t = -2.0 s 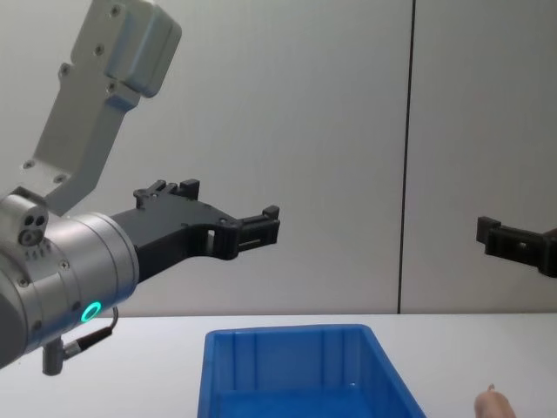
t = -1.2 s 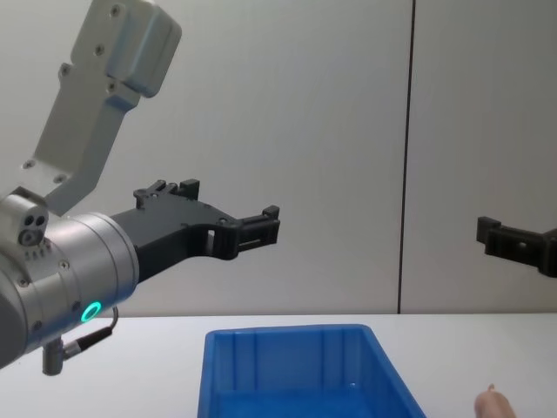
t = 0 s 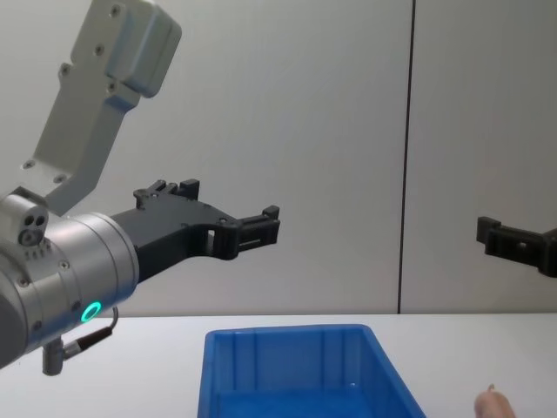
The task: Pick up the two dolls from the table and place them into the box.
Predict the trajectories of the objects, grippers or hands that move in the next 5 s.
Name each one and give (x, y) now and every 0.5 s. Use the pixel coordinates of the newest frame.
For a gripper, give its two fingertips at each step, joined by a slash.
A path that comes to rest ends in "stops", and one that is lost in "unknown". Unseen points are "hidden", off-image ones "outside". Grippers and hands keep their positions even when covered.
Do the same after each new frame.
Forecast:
right gripper: (482, 233)/(555, 218) (482, 233)/(555, 218) (482, 233)/(555, 218) (482, 233)/(555, 218) (482, 233)/(555, 218) (489, 236)/(555, 222) (500, 243)/(555, 228) (547, 280)/(555, 261) outside outside outside

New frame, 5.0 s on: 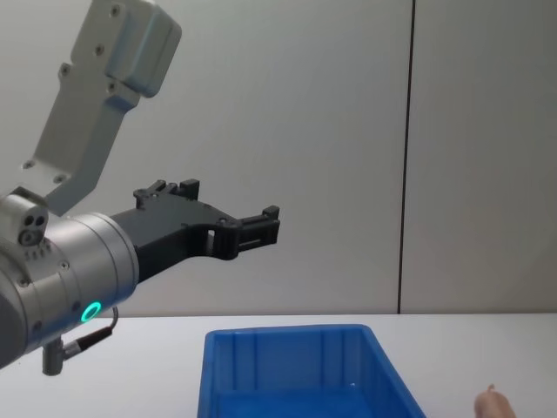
brown toy lion: hidden hidden hidden hidden hidden (520, 264) (434, 244) hidden hidden hidden hidden
right gripper: outside outside outside outside outside (502, 268)/(525, 259) (418, 244)/(440, 238) (359, 288)/(397, 280) (301, 333)/(353, 321) (289, 349)/(352, 337) (349, 322)/(414, 313)

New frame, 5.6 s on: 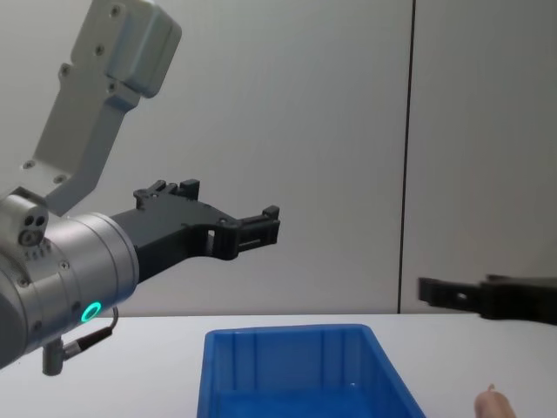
pink toy pig: (497, 413) (497, 413) (497, 413) (497, 413) (497, 413) (497, 413) (497, 413) (496, 413) (490, 411) (486, 370) (456, 300)
right gripper: (421, 290)/(489, 285) (458, 345)/(523, 343) (485, 391)/(546, 392) (469, 404)/(523, 403) (457, 408)/(503, 405) (449, 406)/(489, 402) (453, 411)/(490, 404) (459, 415)/(488, 407) (469, 413)/(488, 405) (464, 363)/(485, 358) (433, 290)/(460, 285)

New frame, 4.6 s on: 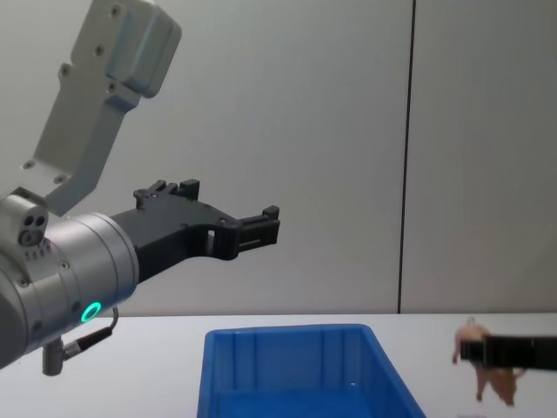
pink toy pig: (486, 360) (449, 285) (397, 292) (366, 363) (355, 416) stops
left gripper: (191, 192)/(273, 224) (191, 192)/(273, 224) (191, 192)/(273, 224) (191, 192)/(273, 224) (191, 192)/(273, 224) (191, 192)/(273, 224) (191, 192)/(273, 224) (191, 192)/(273, 224) (190, 193)/(272, 225) (172, 205)/(254, 238) (135, 255)/(218, 288)
right gripper: (462, 351)/(485, 347) (426, 274)/(454, 270) (375, 280)/(400, 277) (339, 349)/(372, 340) (312, 390)/(368, 372) (314, 369)/(375, 355) (357, 299)/(419, 291) (410, 250)/(471, 247) (479, 242)/(533, 240) (523, 241)/(555, 239) (539, 240)/(555, 239)

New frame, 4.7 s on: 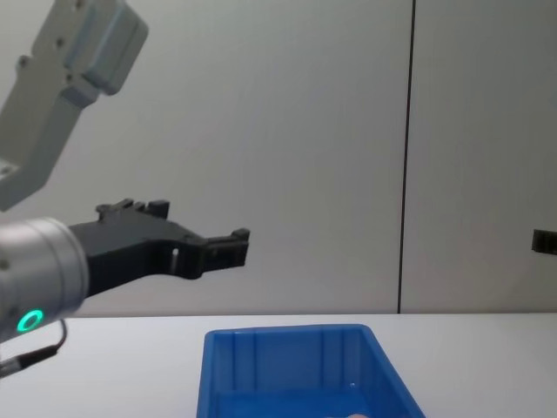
blue toy figure: hidden hidden hidden hidden hidden hidden hidden hidden hidden (116, 370) (164, 311)
left gripper: (161, 213)/(243, 246) (118, 282)/(201, 315) (78, 359)/(162, 388) (61, 405)/(143, 416) outside outside outside outside outside (109, 366)/(138, 374) (159, 307)/(184, 313)
right gripper: (534, 240)/(555, 239) (542, 240)/(555, 239) (546, 241)/(555, 239) stops

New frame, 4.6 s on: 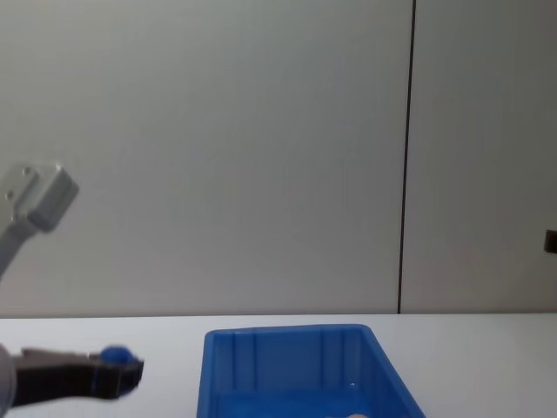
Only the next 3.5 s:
blue toy figure: (116, 370) (177, 297) (238, 223) (274, 248) (311, 274) hidden hidden hidden
left gripper: (109, 366)/(138, 374) (171, 292)/(195, 298) (233, 219)/(252, 223) (272, 244)/(289, 249) (312, 269)/(325, 274) (311, 269)/(337, 275) (284, 253)/(332, 259) (268, 244)/(329, 250)

